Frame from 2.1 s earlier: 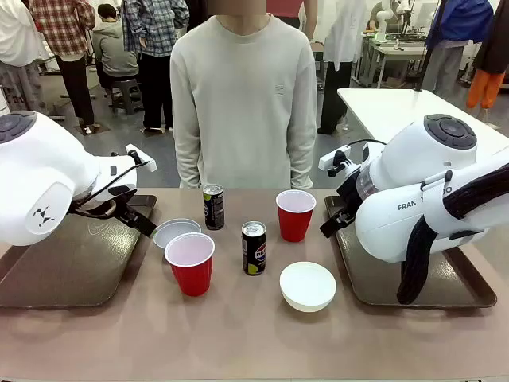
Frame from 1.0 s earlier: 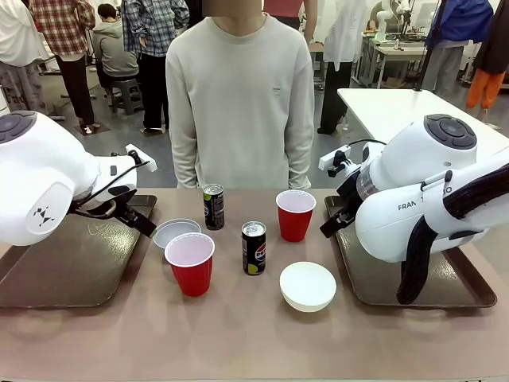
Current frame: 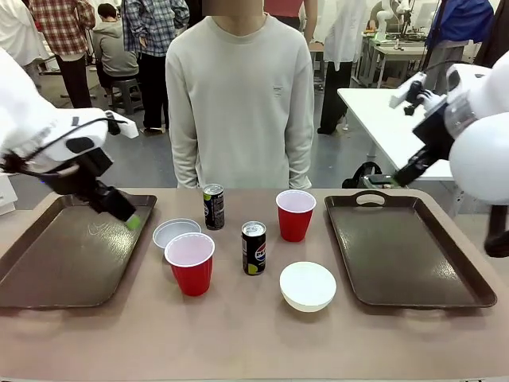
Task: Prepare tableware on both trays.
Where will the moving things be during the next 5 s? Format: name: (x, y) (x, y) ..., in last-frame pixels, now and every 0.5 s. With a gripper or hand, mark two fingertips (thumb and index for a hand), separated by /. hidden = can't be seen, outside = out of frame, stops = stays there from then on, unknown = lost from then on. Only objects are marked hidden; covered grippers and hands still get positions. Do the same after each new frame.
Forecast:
hand on the left: outside outside outside outside outside outside outside outside outside (193, 193)/(188, 201) (211, 173)/(199, 183)
robot's left gripper: (135, 225)/(106, 209) (105, 227)/(74, 209) (109, 231)/(78, 213) (76, 250)/(47, 229) (51, 261)/(23, 239) (17, 197)/(2, 208) outside outside stops
robot's right gripper: (421, 157)/(394, 182) (453, 170)/(430, 199) (455, 168)/(432, 197) (461, 215)/(445, 245) outside outside outside outside outside stops

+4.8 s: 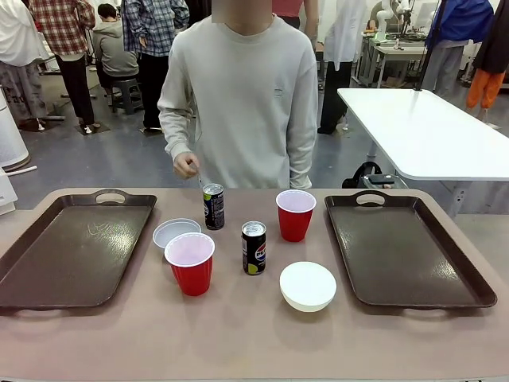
black soda can: (214, 207) (214, 207) (213, 205) (228, 146) (205, 133) (139, 180) (96, 215) stops
hand on the left: (199, 167)/(196, 174) (228, 182)/(204, 197) (227, 197)/(212, 211) (227, 135)/(237, 147) (203, 121)/(214, 132) (151, 171)/(135, 181) (108, 215)/(83, 216) outside outside outside outside
robot's right gripper: outside outside outside (466, 220)/(428, 224) (412, 236)/(370, 243) (402, 239)/(359, 245) (355, 261)/(311, 262) (351, 272)/(309, 273) (340, 286)/(303, 288) (331, 282)/(310, 283) (329, 281)/(326, 282)

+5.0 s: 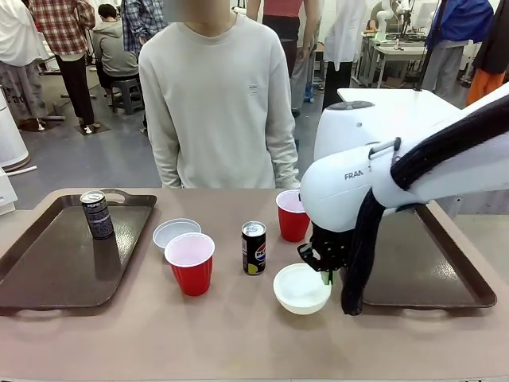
red plastic cup: (295, 215) (295, 215) (309, 204) (323, 194) (356, 198) (393, 214) stops
white bowl: (302, 289) (328, 240) (360, 220) (393, 201) (424, 203) (449, 228) (440, 229) (402, 233) (387, 249) (387, 258) (387, 258)
hand on the right: outside (328, 166)/(336, 170) (322, 172)/(341, 174) (315, 179)/(347, 178) (336, 196)/(372, 189) (368, 212)/(397, 197) (364, 177)/(371, 173) outside outside outside outside
robot's right gripper: (329, 281)/(326, 282) (358, 231)/(356, 232) (372, 217)/(370, 217) (433, 184)/(431, 184) (440, 186)/(439, 186) (488, 220)/(486, 221) (466, 221)/(464, 221) (427, 227)/(426, 227) (410, 244)/(409, 245) (413, 246)/(404, 247) (437, 225)/(412, 228)

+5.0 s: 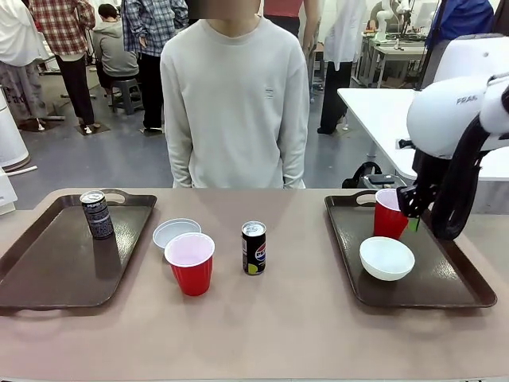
red plastic cup: (190, 263) (190, 263) (190, 263) (190, 263) (196, 234) (227, 85) (230, 68) (156, 129) (64, 210) (44, 236) (45, 236)
hand on the left: outside (196, 187)/(189, 195) (202, 206)/(179, 217) (207, 224)/(169, 240) (210, 215)/(176, 232) (204, 94)/(250, 101) (208, 73)/(252, 80) (152, 122)/(161, 126) (82, 188)/(46, 189) (68, 223)/(24, 208) (64, 162)/(61, 158)
robot's left gripper: outside outside outside outside (4, 179)/outside (64, 205)/(29, 191) (74, 202)/(37, 189) (97, 205)/(57, 195) (92, 215)/(50, 202) (26, 237)/outside (84, 232)/(43, 219)
robot's right gripper: (437, 225)/(412, 228) (474, 216)/(428, 219) (475, 217)/(426, 220) (474, 217)/(426, 221) (493, 256)/(451, 237) outside outside outside outside stops

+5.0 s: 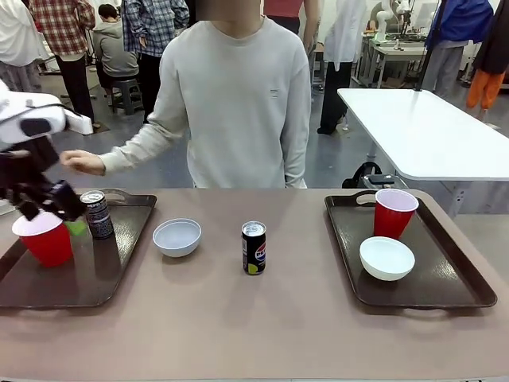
black soda can: (254, 248) (254, 248) (254, 248) (254, 248) (254, 248) (254, 248) (254, 248) (254, 248) (244, 181) (240, 123) (303, 164)
pale grey bowl: (177, 237) (177, 237) (177, 237) (177, 237) (177, 237) (179, 238) (181, 242) (172, 229) (133, 227) (112, 226) (97, 231)
hand on the right: outside outside outside outside outside (282, 164)/(283, 177) (261, 199)/(275, 210) (244, 235)/(261, 248) (243, 167)/(234, 185) (249, 114)/(224, 130) (301, 158)/(304, 168)
robot's left gripper: (84, 232)/(43, 219) (154, 231)/(117, 224) (167, 223)/(132, 219) (167, 227)/(132, 224) (172, 240)/(144, 238) (168, 242)/(155, 241) (163, 242)/(161, 242) (155, 228)/(155, 228) (111, 220)/(111, 220) (91, 222)/(91, 222) (64, 221)/(64, 221)

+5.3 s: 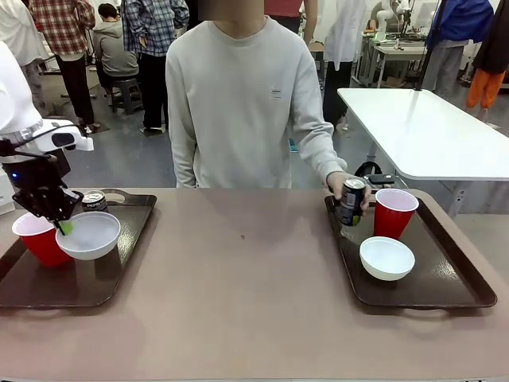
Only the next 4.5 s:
black soda can: (352, 202) (352, 207) (353, 212) stops
pale grey bowl: (88, 236) (86, 248) (85, 261) (83, 267) (82, 271) (81, 275) stops
hand on the right: (338, 197)/(365, 205) (326, 194)/(346, 198) (314, 192)/(326, 192) outside outside outside outside outside outside outside
robot's left gripper: (65, 232)/(65, 232) (70, 244)/(70, 244) (61, 261)/(61, 261) (57, 264)/(57, 264) (59, 271)/(56, 271) (73, 267)/(46, 267) (82, 251)/(39, 249) (86, 244)/(40, 241) (86, 246)/(40, 244) (118, 212)/(86, 224)

